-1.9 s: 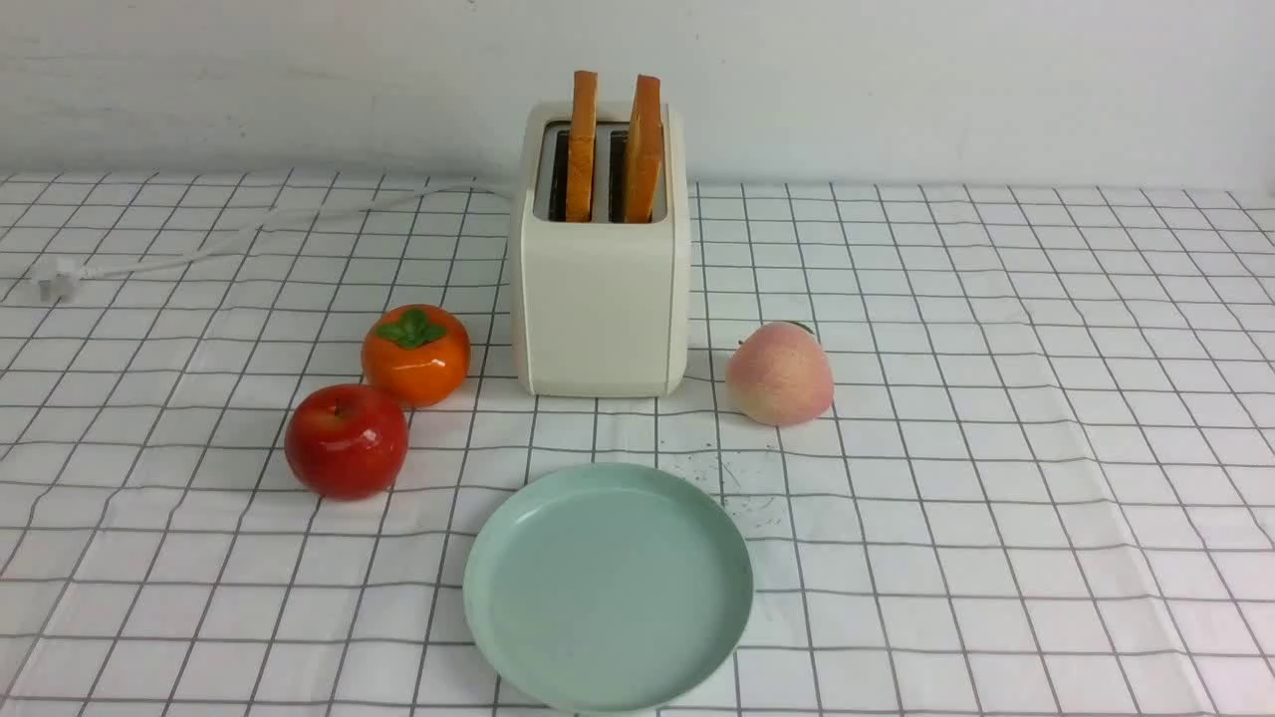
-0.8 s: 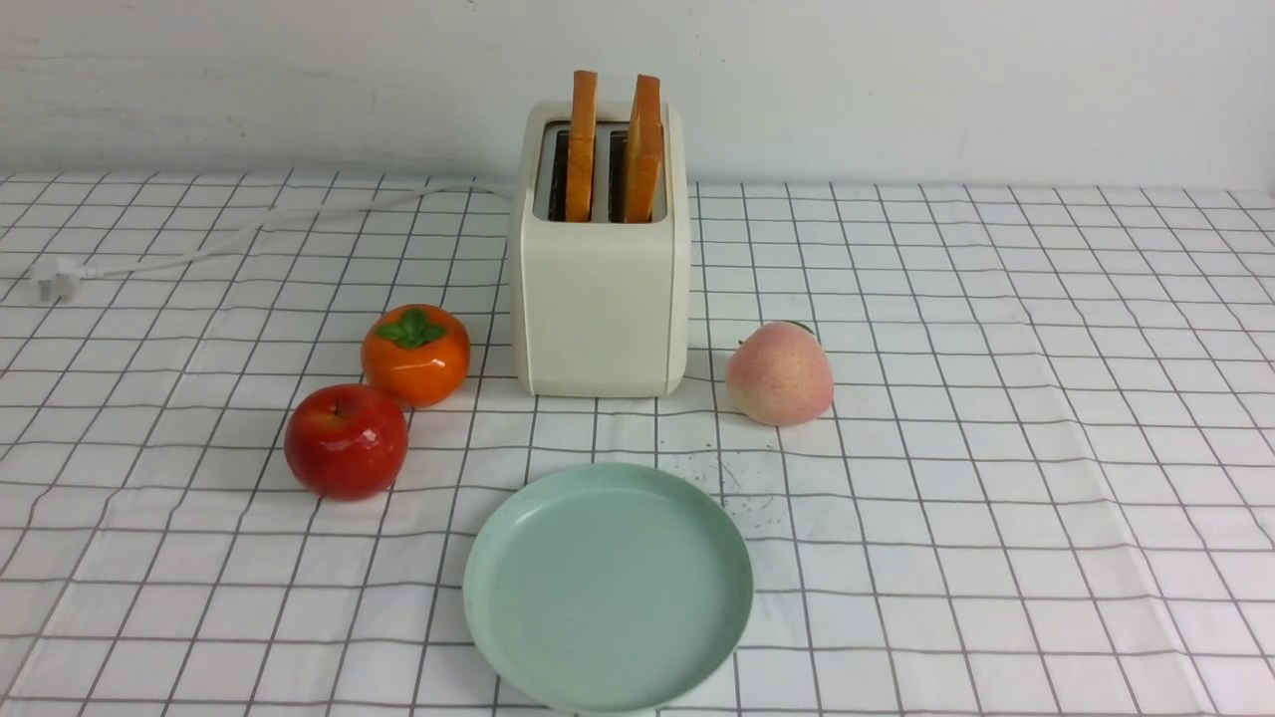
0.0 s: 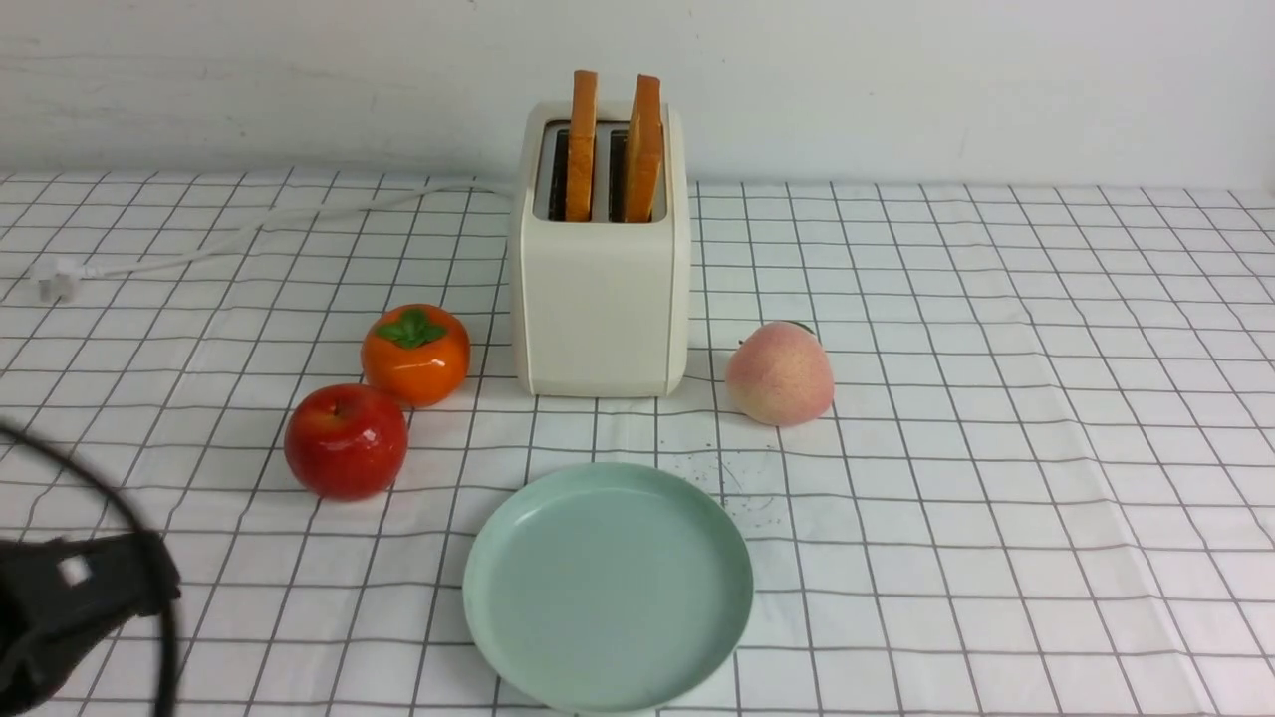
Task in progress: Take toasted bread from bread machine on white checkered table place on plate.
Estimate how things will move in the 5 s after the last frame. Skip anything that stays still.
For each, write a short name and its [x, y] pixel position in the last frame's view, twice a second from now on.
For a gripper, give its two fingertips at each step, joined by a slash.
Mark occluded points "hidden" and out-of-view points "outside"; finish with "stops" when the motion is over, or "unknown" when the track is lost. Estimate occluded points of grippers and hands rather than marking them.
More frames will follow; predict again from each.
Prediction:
toasted bread slice: [580, 159] [580, 159] [580, 159] [579, 159] [578, 159] [595, 319] [661, 527] [679, 564] [676, 589] [653, 605] [653, 605]
pale green plate: [608, 586] [608, 586] [608, 586] [608, 586] [608, 586] [608, 586] [608, 586] [622, 590] [647, 596] stops
robot's left gripper: [151, 569]/[151, 569] [422, 292]/[422, 292] [560, 135]/[622, 136] [555, 111]/[614, 116] [590, 107]/[591, 107] outside [678, 440]/[678, 440] [616, 476]/[616, 476] [591, 495]/[599, 493] [501, 369]/[577, 381] [401, 269]/[401, 269]

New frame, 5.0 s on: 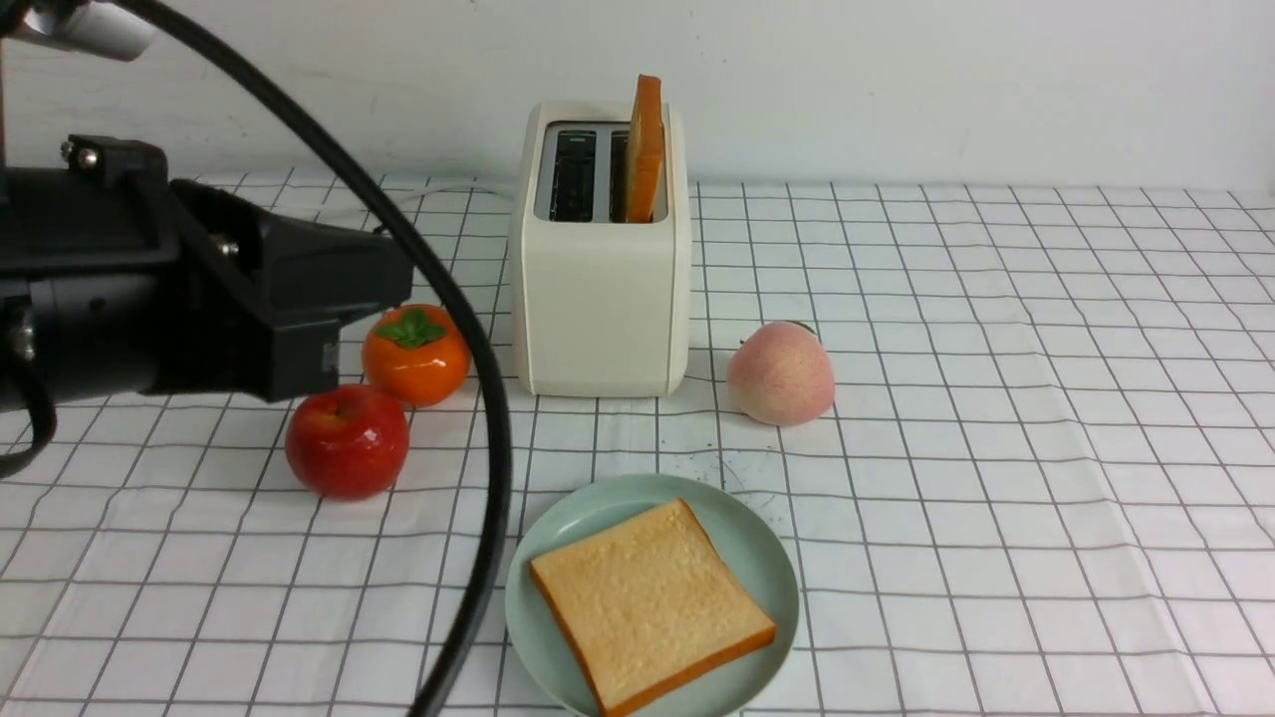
toasted bread slice: [643, 161] [643, 161] [643, 161] [643, 161] [643, 161] [643, 161] [637, 159] [630, 157] [644, 80] [781, 139] [859, 382]
robot's left gripper: [401, 269]/[401, 269] [407, 304]/[407, 304] [407, 305]/[407, 305] [401, 311]/[401, 311] [402, 320]/[402, 320] [402, 320]/[402, 320] [402, 320]/[402, 320] [402, 320]/[402, 320] [402, 321]/[402, 321] [403, 354]/[403, 354] [202, 599]/[202, 599]
robot's right gripper: outside outside [1241, 643]/[1251, 645] [992, 308]/[994, 308] [778, 164]/[808, 162] [637, 128]/[704, 136] [599, 147]/[658, 150] [624, 153]/[638, 154] [642, 20]/[658, 21] [783, 29]/[801, 26] [916, 364]/[933, 360]

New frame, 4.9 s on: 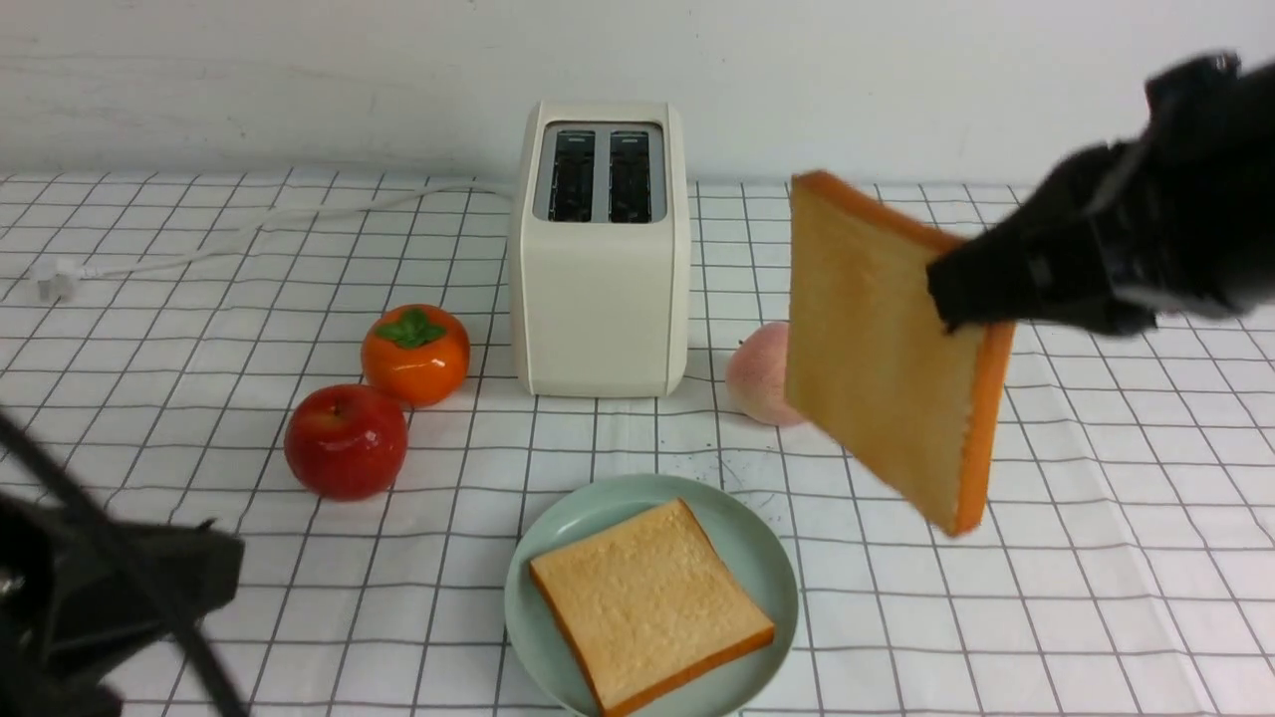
toasted bread slice: [898, 353] [701, 499] [606, 569] [608, 576] [622, 582] [634, 589] stops
robot's left gripper: [236, 549]/[236, 549] [170, 646]/[170, 646] [174, 618]/[174, 618] [174, 616]/[174, 616] [174, 614]/[174, 614] [43, 599]/[43, 599] [28, 691]/[28, 691] outside outside stops
robot's right gripper: [933, 278]/[951, 272] [762, 460]/[777, 459] [643, 507]/[656, 509] [654, 514]/[666, 518] [738, 484]/[796, 489] [1195, 515]/[1199, 514] outside outside outside outside outside

